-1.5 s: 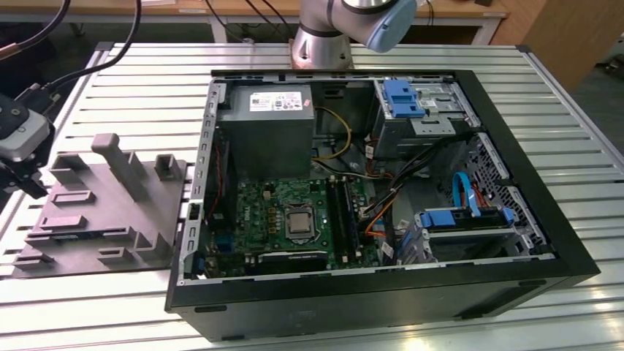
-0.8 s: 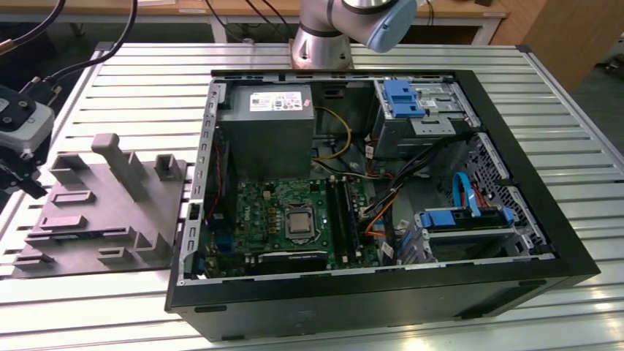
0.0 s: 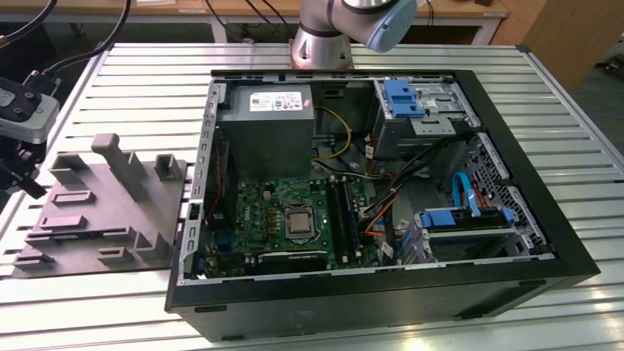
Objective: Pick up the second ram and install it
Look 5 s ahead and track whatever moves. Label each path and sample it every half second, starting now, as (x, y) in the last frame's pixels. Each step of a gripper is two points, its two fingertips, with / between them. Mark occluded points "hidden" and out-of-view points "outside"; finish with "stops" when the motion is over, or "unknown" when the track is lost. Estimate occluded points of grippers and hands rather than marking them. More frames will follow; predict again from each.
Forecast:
gripper: (42, 199)/(42, 199) (42, 199)/(42, 199) (41, 199)/(41, 200) (40, 200)/(40, 200) (40, 200)/(40, 201) (40, 201)/(40, 202) (43, 204)/(43, 204) (46, 206)/(46, 206) (47, 207)/(47, 207) (49, 210)/(49, 210) (51, 213)/(51, 213)

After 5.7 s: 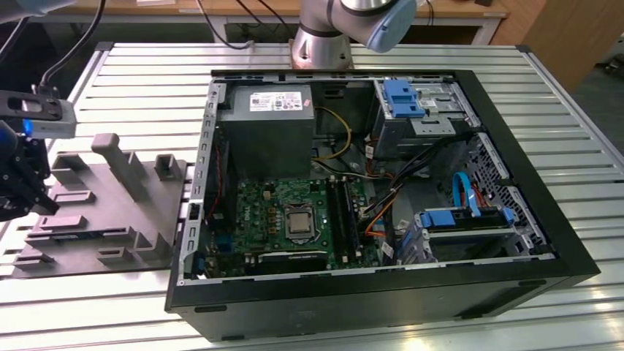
gripper: (54, 216)/(54, 216) (55, 218)/(55, 218) (57, 221)/(57, 221) (59, 224)/(59, 224) (60, 226)/(60, 226) (62, 228)/(62, 228) (64, 231)/(64, 231) stops

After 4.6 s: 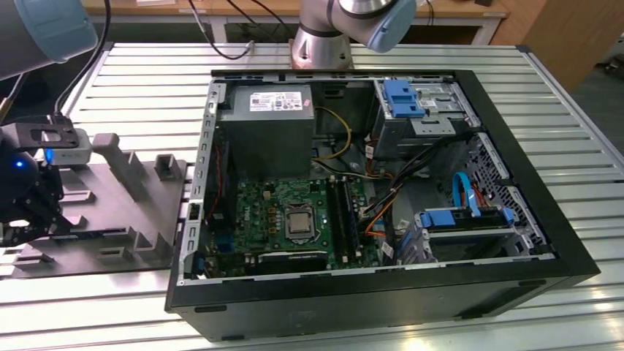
gripper: (68, 234)/(68, 234) (68, 233)/(68, 234) (70, 228)/(65, 240) (71, 226)/(65, 242) (72, 226)/(66, 243) (73, 228)/(67, 244) stops

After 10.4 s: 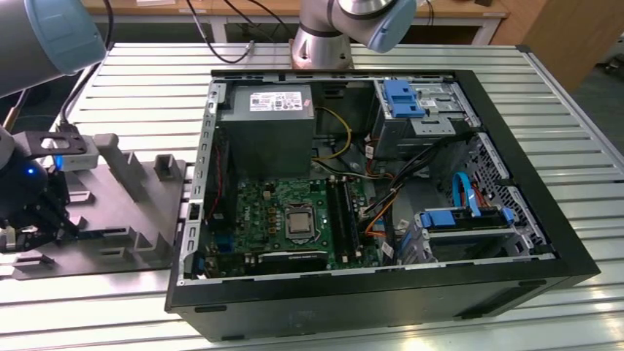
dark RAM stick: (80, 237) (80, 237) (79, 237) (78, 236) (78, 236) (77, 235) (75, 233) (71, 230) (68, 227) (63, 222) (58, 217)
gripper: (74, 238)/(74, 238) (75, 237)/(74, 238) (74, 237)/(74, 238) (74, 237)/(73, 238) (73, 237)/(73, 237) (73, 237)/(73, 237) (71, 235)/(71, 236) (68, 232)/(68, 233) (63, 229)/(63, 229) (58, 224)/(58, 225) (52, 220)/(52, 221)

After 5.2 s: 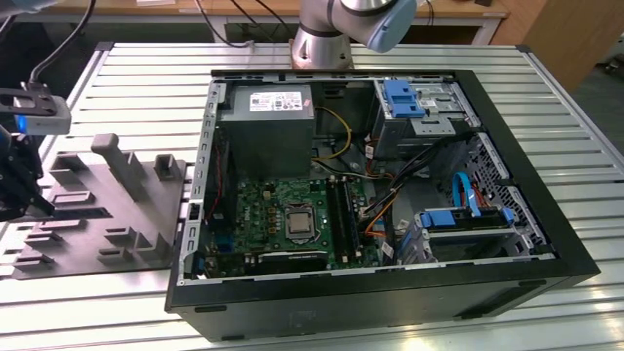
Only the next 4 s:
dark RAM stick: (57, 214) (50, 208) (43, 201) (37, 195) (30, 188) (24, 181) (17, 174) (10, 166) (4, 156)
gripper: (49, 218)/(49, 219) (41, 211)/(41, 212) (33, 205)/(32, 206) (24, 198)/(23, 199) (15, 191)/(15, 192) (8, 186)/(8, 187) outside outside outside

